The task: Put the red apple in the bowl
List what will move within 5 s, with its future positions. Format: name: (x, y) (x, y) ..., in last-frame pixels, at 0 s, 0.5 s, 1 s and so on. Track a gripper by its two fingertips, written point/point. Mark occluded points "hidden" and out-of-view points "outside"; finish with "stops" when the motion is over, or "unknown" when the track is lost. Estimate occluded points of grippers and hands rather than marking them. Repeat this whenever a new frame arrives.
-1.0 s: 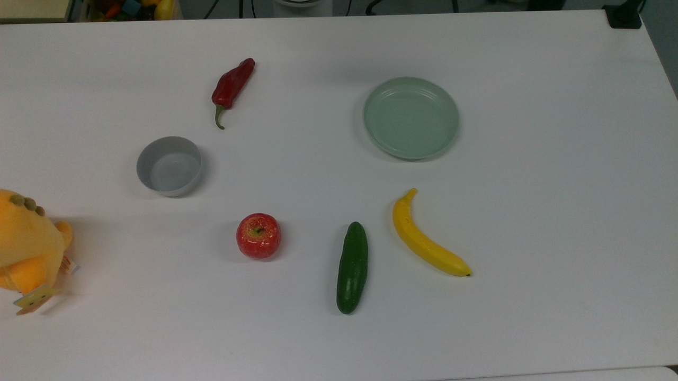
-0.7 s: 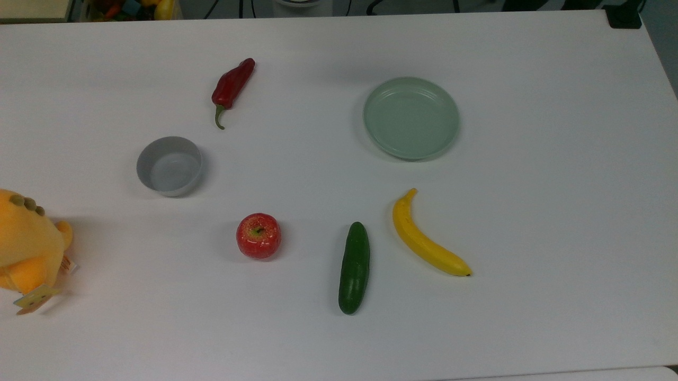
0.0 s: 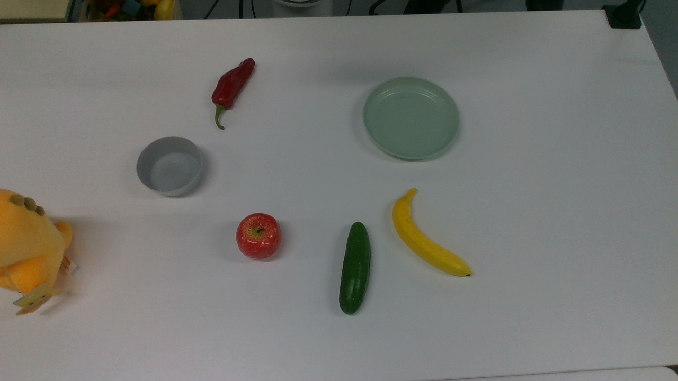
gripper: outside outside (264, 1)/outside (223, 72)/(283, 75) (220, 137)/(277, 141) (233, 190)/(286, 194) (239, 213)/(291, 218) (236, 228)/(287, 236) (234, 233)/(284, 241) (234, 238)/(277, 244) (232, 239)/(272, 245)

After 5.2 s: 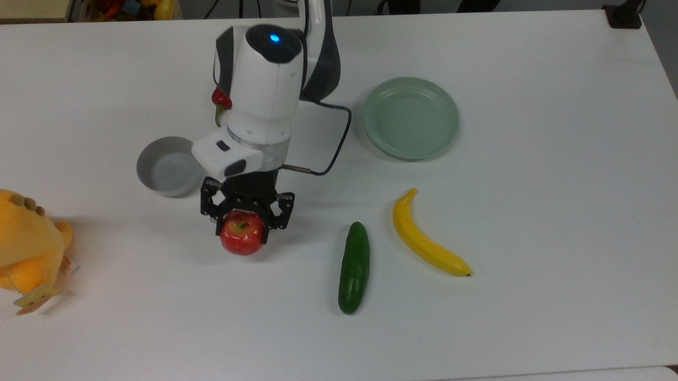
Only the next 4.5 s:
red apple: (243, 232) (222, 177) (197, 135) (166, 122) (161, 138) (162, 158) (174, 159) stops
gripper: (221, 233)/(262, 241) (197, 177)/(242, 190) (179, 134)/(225, 145) (134, 119)/(179, 117) (141, 149)/(183, 147) (141, 165)/(182, 163) (134, 162)/(185, 161) (121, 135)/(174, 144) (133, 48)/(185, 66) outside/(266, 9)

